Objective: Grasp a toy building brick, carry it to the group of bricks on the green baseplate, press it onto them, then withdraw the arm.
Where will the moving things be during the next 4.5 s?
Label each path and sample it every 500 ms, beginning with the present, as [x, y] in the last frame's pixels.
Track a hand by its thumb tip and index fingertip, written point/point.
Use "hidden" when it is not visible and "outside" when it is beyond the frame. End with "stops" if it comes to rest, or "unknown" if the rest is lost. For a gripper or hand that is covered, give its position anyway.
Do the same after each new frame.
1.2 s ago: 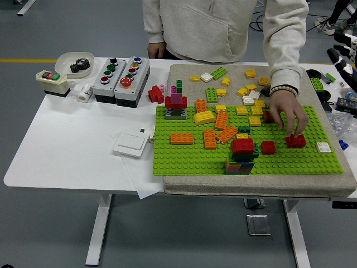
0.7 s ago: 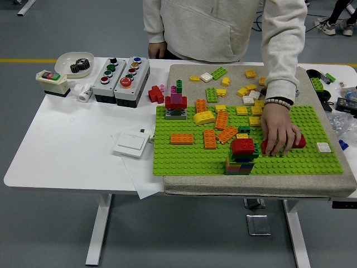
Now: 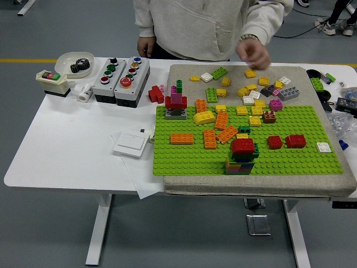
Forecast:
human hand with bead bracelet on the right: [244, 60]/[249, 63] [73, 1]/[75, 7] outside outside outside outside outside outside outside outside
human hand on the left: [150, 56]/[144, 58] [110, 43]/[107, 45] outside outside outside outside outside outside outside outside
black and white robot hand: outside outside outside [337, 112]/[340, 104] [333, 113]/[336, 104] [332, 115]/[333, 106] [331, 113]/[332, 104] [328, 112]/[329, 103] stops

